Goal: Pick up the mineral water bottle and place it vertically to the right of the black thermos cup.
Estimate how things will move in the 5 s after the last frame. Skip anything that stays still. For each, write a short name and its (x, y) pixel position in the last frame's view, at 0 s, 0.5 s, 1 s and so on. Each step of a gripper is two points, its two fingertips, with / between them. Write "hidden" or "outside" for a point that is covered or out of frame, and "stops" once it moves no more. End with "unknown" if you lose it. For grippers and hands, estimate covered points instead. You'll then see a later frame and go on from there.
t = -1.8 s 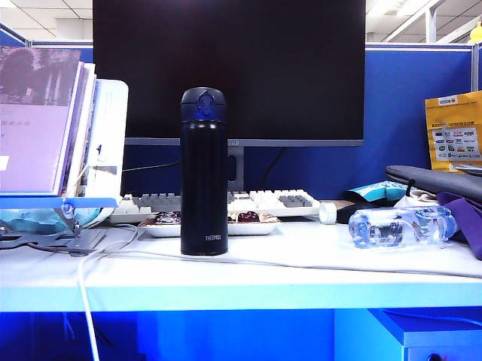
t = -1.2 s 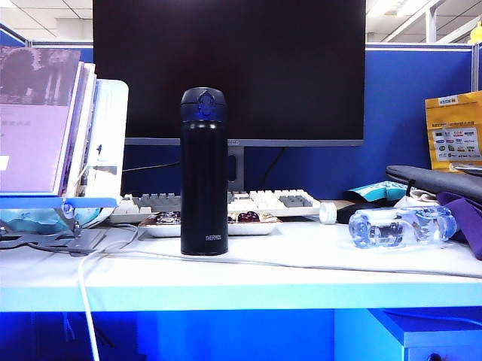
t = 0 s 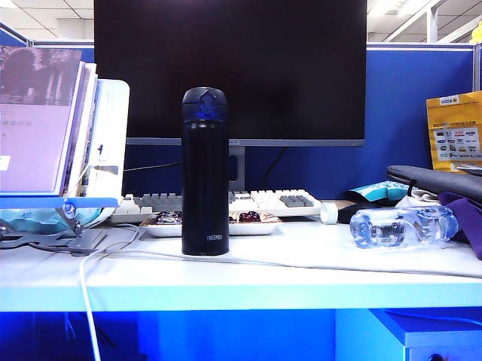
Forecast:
clear water bottle with white cap: (407, 226) (407, 226) (407, 226) (407, 226) (407, 226) (407, 226) (407, 226) (405, 226) (399, 226) (391, 218) (383, 202)
robot's right gripper: outside outside (417, 24)/(418, 24) (425, 119)/(426, 119) (428, 149)/(429, 149) (418, 178)/(431, 188) (419, 190)/(459, 219) (413, 203)/(449, 235) (400, 212)/(422, 237) (392, 211)/(414, 234) (372, 171)/(396, 191)

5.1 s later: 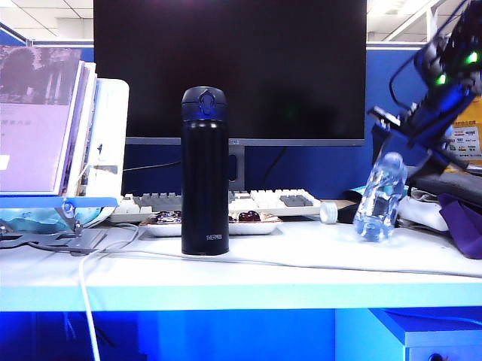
clear water bottle with white cap: (381, 197) (370, 174) (363, 137) (371, 71) (394, 6) (385, 1) (346, 26) (308, 61) (295, 114) (278, 146) (267, 159)
robot's right gripper: (370, 162)/(395, 180) (355, 146)/(383, 158) (343, 93)/(371, 104) (346, 24)/(373, 37) outside outside outside outside/(304, 7) (271, 60)/(299, 73) (251, 91)/(280, 105) (237, 105)/(265, 119)

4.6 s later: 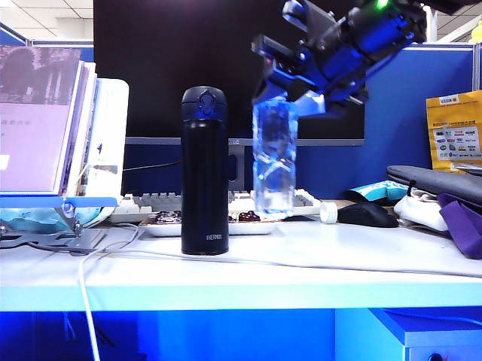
clear water bottle with white cap: (274, 154) (265, 161) (256, 170) (257, 187) stops
robot's right gripper: (250, 93)/(279, 108) (235, 101)/(263, 116) (231, 108)/(258, 122) (230, 133)/(258, 146) (222, 120)/(262, 140) (239, 60)/(255, 71) outside outside outside outside outside

